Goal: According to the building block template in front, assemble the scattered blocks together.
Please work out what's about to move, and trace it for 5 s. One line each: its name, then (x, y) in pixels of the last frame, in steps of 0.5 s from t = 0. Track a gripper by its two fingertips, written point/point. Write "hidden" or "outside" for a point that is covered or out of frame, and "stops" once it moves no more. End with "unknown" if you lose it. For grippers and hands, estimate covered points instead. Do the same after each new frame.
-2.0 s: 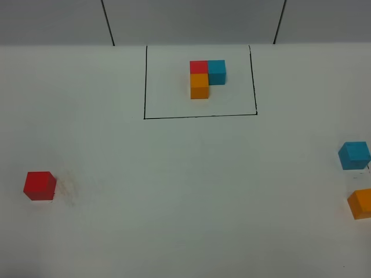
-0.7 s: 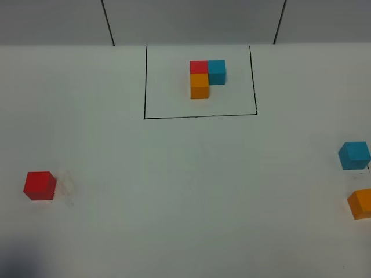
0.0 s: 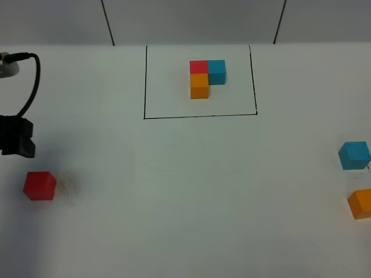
red cube: (40, 186) (40, 186) (40, 186) (40, 186) (90, 170) (146, 153) (186, 142) (190, 144) (195, 146) (198, 147) (198, 147)
left gripper: (30, 156)/(0, 161) (45, 166)/(2, 171) (51, 177)/(9, 182) (57, 189)/(19, 193) (101, 178)/(77, 174) (150, 163)/(141, 150) (185, 154)/(187, 134) (190, 156)/(191, 136) (195, 158)/(195, 138) (189, 153)/(191, 129) (143, 115)/(155, 89)

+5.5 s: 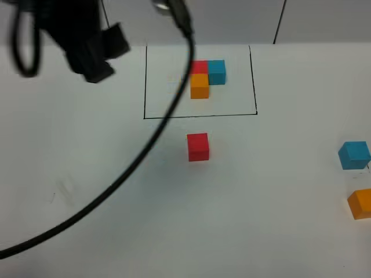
right gripper: outside outside outside outside outside outside outside outside (344, 138)/(370, 131) (339, 154)/(370, 146) (342, 161)/(367, 152)

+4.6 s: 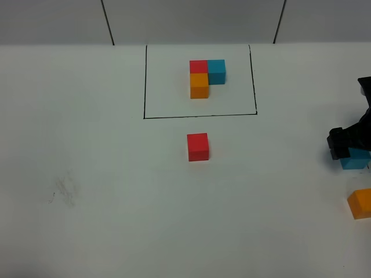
blue cube: (354, 155) (353, 155) (325, 139) (259, 138) (235, 138) (226, 140) (219, 141) (219, 145) stops
right gripper: (337, 158)/(370, 150) (342, 162)/(365, 151) (318, 149)/(333, 132) (257, 150)/(261, 129) (234, 150)/(236, 129) (226, 152)/(226, 130) (220, 153)/(219, 131) (220, 158)/(219, 135) (244, 153)/(241, 131) (270, 147)/(263, 127) (296, 148)/(290, 130)

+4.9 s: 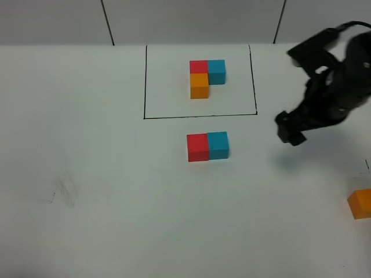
orange cube: (363, 204) (363, 204) (363, 204) (363, 202) (350, 198) (299, 202) (261, 199) (237, 188) (213, 178) (199, 169) (198, 164)
right gripper: (292, 142)/(282, 123) (322, 177)/(332, 164) (344, 205)/(370, 197) (343, 211)/(370, 202) (340, 203)/(360, 195) (289, 206)/(312, 204) (251, 202)/(276, 203) (226, 191)/(251, 191) (201, 180)/(226, 179) (186, 172)/(212, 171) (185, 167)/(210, 166)

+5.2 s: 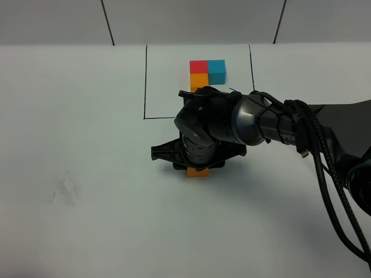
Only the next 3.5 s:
right gripper: (185, 166)/(210, 164) (184, 165)/(216, 162) (177, 162)/(246, 152) (345, 30)/(366, 14) outside outside outside outside

